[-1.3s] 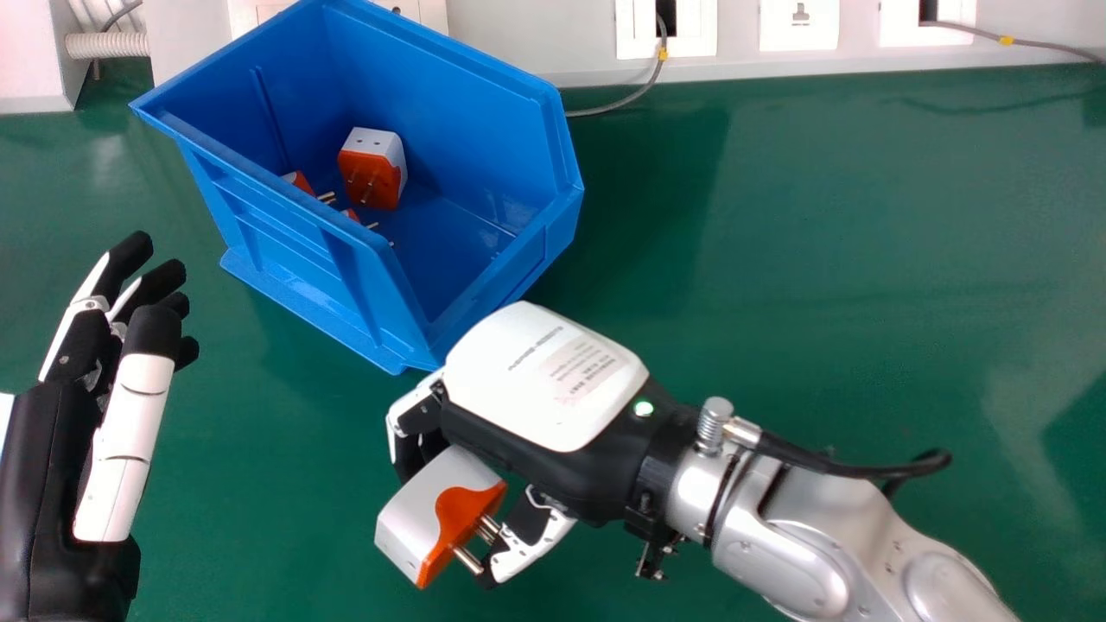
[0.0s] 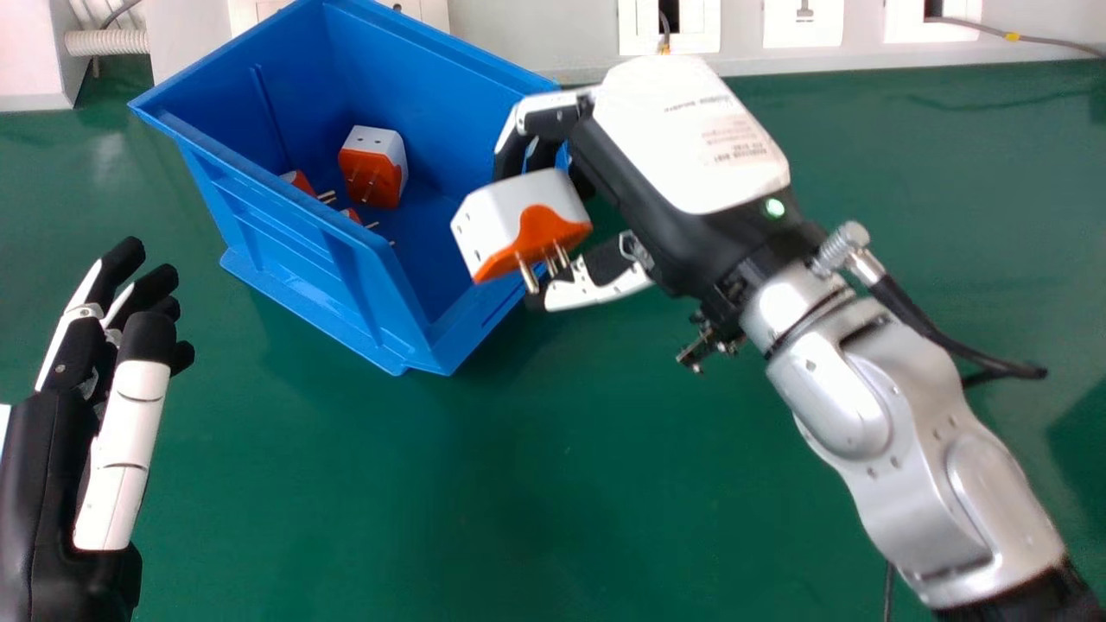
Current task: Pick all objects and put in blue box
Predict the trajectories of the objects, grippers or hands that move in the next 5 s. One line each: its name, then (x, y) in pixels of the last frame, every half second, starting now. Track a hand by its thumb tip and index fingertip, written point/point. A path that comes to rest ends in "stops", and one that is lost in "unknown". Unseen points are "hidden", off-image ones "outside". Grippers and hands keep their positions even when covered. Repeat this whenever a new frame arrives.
white and orange plug adapter: (520, 226) (468, 204) (415, 183) (363, 161) (380, 172) (385, 162) (398, 164) (403, 172) (405, 184) (406, 194) (406, 194)
left robot hand: (152, 323)/(131, 247) (150, 331)/(131, 253) (149, 338)/(131, 260) (147, 346)/(131, 266) (145, 369)/(124, 283) (140, 383)/(118, 291) (137, 393)/(113, 302) (137, 396)/(112, 305) (144, 398)/(114, 306) (151, 397)/(117, 305) (161, 386)/(126, 296)
right robot hand: (534, 301)/(505, 175) (493, 272)/(452, 153) (451, 244)/(400, 131) (410, 216)/(347, 109) (424, 227)/(366, 123) (430, 215)/(372, 113) (442, 216)/(387, 115) (455, 220)/(392, 109) (472, 222)/(390, 84) (486, 223)/(389, 63) (480, 220)/(396, 52)

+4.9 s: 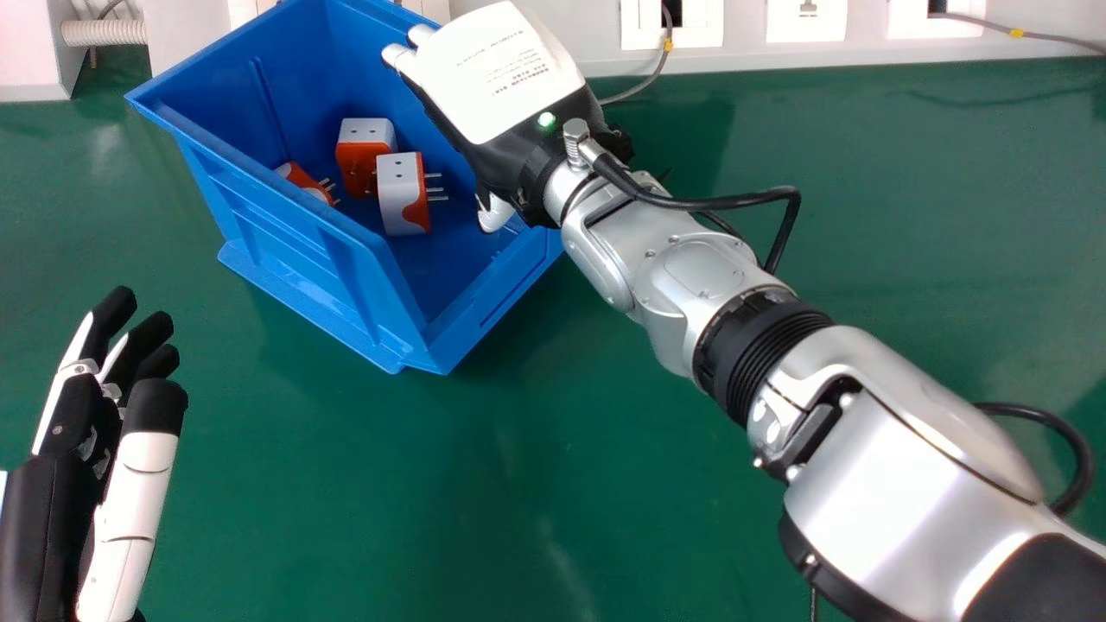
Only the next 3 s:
left robot hand: (159, 389)/(123, 297) (171, 376)/(138, 293) (183, 364)/(147, 282) (180, 360)/(141, 274) (173, 369)/(134, 283) (166, 382)/(129, 299) (160, 395)/(124, 315)
right robot hand: (486, 223)/(391, 60) (458, 209)/(420, 17) (512, 227)/(529, 0) (626, 313)/(715, 92) (728, 346)/(819, 169) (817, 320)/(860, 193) (907, 294)/(901, 218)

